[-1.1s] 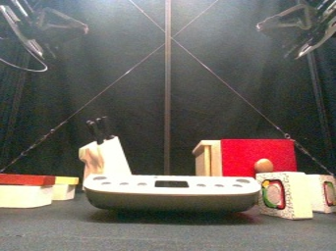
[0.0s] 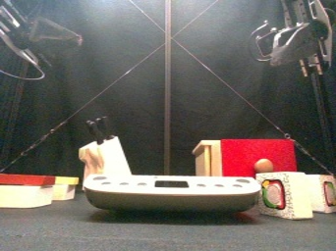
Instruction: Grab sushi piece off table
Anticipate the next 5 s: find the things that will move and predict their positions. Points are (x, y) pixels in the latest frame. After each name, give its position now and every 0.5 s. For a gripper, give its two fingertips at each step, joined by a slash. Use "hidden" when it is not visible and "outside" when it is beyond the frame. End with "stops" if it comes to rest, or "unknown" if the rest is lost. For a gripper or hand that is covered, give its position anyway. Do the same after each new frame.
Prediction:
left gripper: (80, 42)/(80, 38) (79, 44)/(79, 41) (79, 46)/(79, 42) (79, 48)/(78, 44) (78, 49)/(78, 45) (78, 50)/(77, 46) (77, 51)/(77, 47) stops
right gripper: (272, 64)/(274, 61) (298, 88)/(302, 85) (321, 97)/(326, 95) (332, 110)/(334, 106) (332, 128)/(334, 123) (330, 147)/(334, 140) (315, 171)/(334, 167) (308, 186)/(334, 181) (310, 193)/(333, 186) (311, 194)/(331, 187) (311, 194)/(330, 188)

